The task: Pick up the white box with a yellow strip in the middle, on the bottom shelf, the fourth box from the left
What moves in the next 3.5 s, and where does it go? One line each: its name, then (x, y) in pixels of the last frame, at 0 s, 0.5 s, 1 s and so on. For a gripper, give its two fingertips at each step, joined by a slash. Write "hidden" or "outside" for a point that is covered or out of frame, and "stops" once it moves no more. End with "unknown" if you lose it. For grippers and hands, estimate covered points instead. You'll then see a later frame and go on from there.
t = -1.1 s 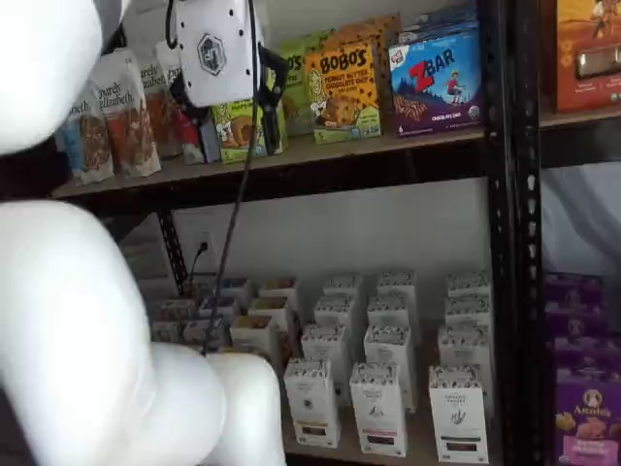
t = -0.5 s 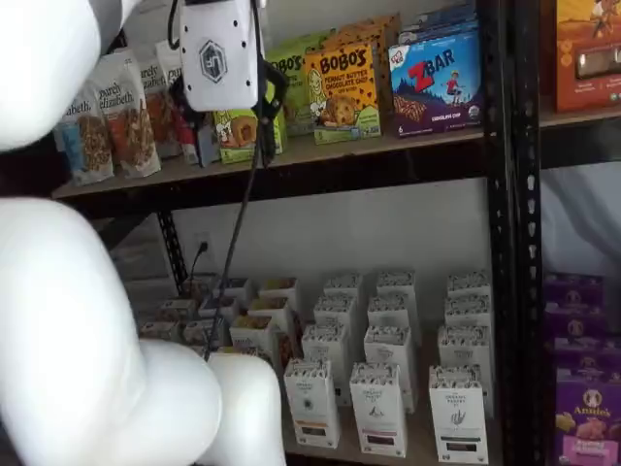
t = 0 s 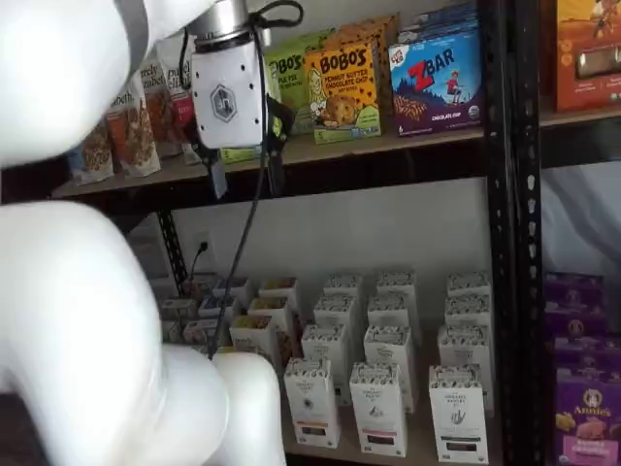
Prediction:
gripper: (222, 186)/(276, 183) (236, 231)/(284, 228) (235, 261)/(280, 261) (247, 288)/(289, 285) (257, 309)/(295, 307) (267, 332)/(304, 331) (278, 349)/(314, 348) (282, 351)/(317, 351)

